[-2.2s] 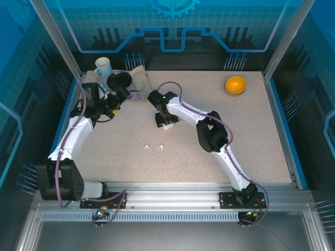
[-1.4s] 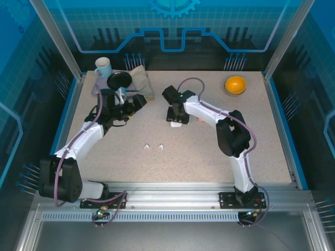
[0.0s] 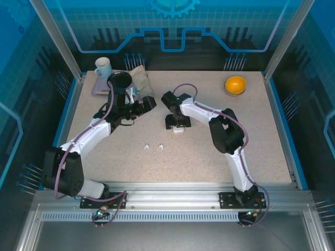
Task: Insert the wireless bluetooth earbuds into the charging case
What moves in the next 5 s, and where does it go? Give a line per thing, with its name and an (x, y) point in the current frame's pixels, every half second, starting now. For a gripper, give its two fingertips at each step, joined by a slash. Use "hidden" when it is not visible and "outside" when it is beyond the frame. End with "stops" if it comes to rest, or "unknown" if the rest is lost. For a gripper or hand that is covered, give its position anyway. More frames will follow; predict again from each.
white charging case: (178, 129) (179, 130) (179, 123) (177, 111) (176, 111) (176, 111) (176, 110) (176, 110) (168, 105) (165, 105) (165, 106)
robot's left gripper: (144, 110)/(156, 103) (144, 110)/(156, 103) (147, 115)/(157, 111) (156, 115)/(165, 114) (167, 118)/(174, 117) (171, 111)/(176, 111) (173, 109)/(177, 109) (174, 109)/(176, 109) (169, 108)/(170, 107) (165, 106)/(166, 106) (164, 107)/(165, 107)
robot's right gripper: (171, 128)/(184, 127) (173, 130)/(183, 129) (174, 121)/(184, 124) (176, 108)/(181, 117) (175, 102)/(178, 112) (174, 104)/(177, 114) (173, 103)/(177, 113) (173, 103)/(177, 113) (186, 87)/(192, 99) (175, 104)/(184, 103) (168, 106)/(176, 105)

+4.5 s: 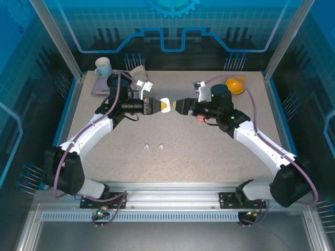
white charging case: (165, 105) (165, 106) (165, 105) (166, 102) (166, 102) (167, 101) (167, 100) (171, 95) (173, 94) (170, 100) (168, 108)
robot's left gripper: (165, 106)/(166, 106) (164, 107)/(165, 107) (164, 107)/(165, 107) (165, 103)/(166, 103) (166, 103)/(167, 103) (167, 103)/(167, 103) (166, 102)/(168, 102) (158, 96)/(165, 97) (135, 85)/(149, 86) (146, 93)/(158, 95) (159, 107)/(164, 108)
robot's right gripper: (174, 104)/(183, 103) (168, 106)/(176, 105) (184, 107)/(192, 109) (176, 105)/(180, 105) (171, 103)/(174, 104) (170, 104)/(173, 104) (172, 103)/(172, 103) (177, 96)/(177, 96) (182, 96)/(182, 96) (176, 96)/(176, 96) (174, 107)/(174, 107)

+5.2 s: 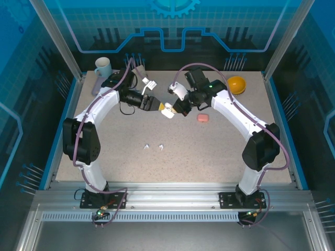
white charging case: (169, 111) (169, 111) (169, 111) (169, 111) (167, 110) (157, 98) (143, 96) (138, 103) (131, 106) (127, 104) (126, 104)
robot's left gripper: (160, 108)/(164, 108) (166, 114)/(168, 114) (166, 114)/(168, 114) (167, 115)/(168, 115) (167, 114)/(168, 114) (157, 97)/(159, 99) (143, 100)/(146, 102) (137, 107)/(140, 109) (132, 108)/(135, 110) (128, 106)/(132, 108) (128, 105)/(131, 107)
robot's right gripper: (174, 109)/(174, 109) (173, 109)/(173, 109) (173, 109)/(173, 109) (173, 109)/(173, 109) (175, 106)/(179, 103) (187, 99)/(194, 97) (175, 111)/(183, 110) (163, 118)/(171, 118) (153, 126)/(161, 125) (146, 141)/(154, 141) (140, 151)/(148, 152)

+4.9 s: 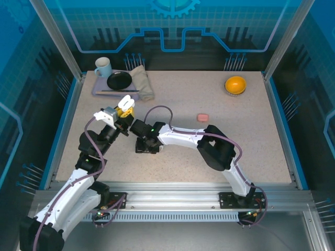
robot's right gripper: (140, 151)/(148, 151) (140, 151)/(148, 152) (142, 145)/(149, 146) (145, 143)/(154, 143) (143, 143)/(152, 142) (143, 144)/(152, 143) (143, 144)/(150, 144) (143, 144)/(150, 144) (144, 144)/(148, 144) (152, 144)/(156, 144) (162, 131)/(166, 131)

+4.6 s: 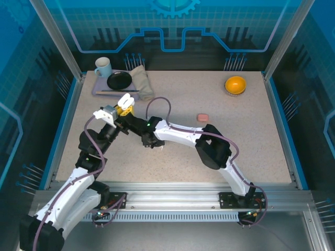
white charging case: (126, 102) (131, 100) (135, 98) (141, 95) (149, 92) (150, 89) stops
robot's left gripper: (127, 104)/(131, 106) (130, 102)/(133, 104) (136, 102)/(140, 104) (142, 97)/(145, 100) (151, 94)/(154, 97) (153, 92)/(156, 95) stops
robot's right gripper: (153, 142)/(157, 142) (166, 127)/(170, 128) (176, 89)/(180, 90) (164, 81)/(168, 82) (154, 82)/(157, 82) (150, 85)/(153, 85) (150, 87)/(152, 86) (151, 88)/(153, 87) (153, 91)/(155, 90) (152, 91)/(156, 90) (153, 89)/(159, 88)

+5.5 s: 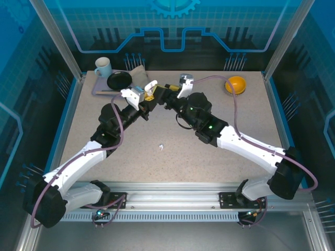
white charging case: (151, 87) (150, 93) (141, 88) (138, 88) (134, 87) (133, 87) (133, 87) (133, 87) (133, 87) (137, 88) (148, 90)
white earbud: (150, 92) (148, 97) (140, 93) (136, 92) (133, 91) (132, 91) (132, 91) (132, 92) (132, 92) (136, 92) (146, 93)
robot's left gripper: (153, 91)/(156, 93) (150, 95)/(153, 98) (142, 91)/(145, 93) (134, 88)/(138, 90) (134, 88)/(137, 90) (134, 89)/(137, 91) (134, 90)/(138, 92) (134, 90)/(138, 92) (134, 90)/(138, 92) (135, 91)/(139, 93) (143, 95)/(146, 97)
robot's right gripper: (156, 86)/(166, 86) (185, 102)/(197, 103) (167, 138)/(180, 137) (158, 145)/(168, 143) (158, 147)/(167, 145) (158, 147)/(166, 145) (159, 146)/(166, 145) (159, 146)/(164, 145) (164, 146)/(168, 145) (171, 135)/(176, 135) (186, 97)/(191, 97)

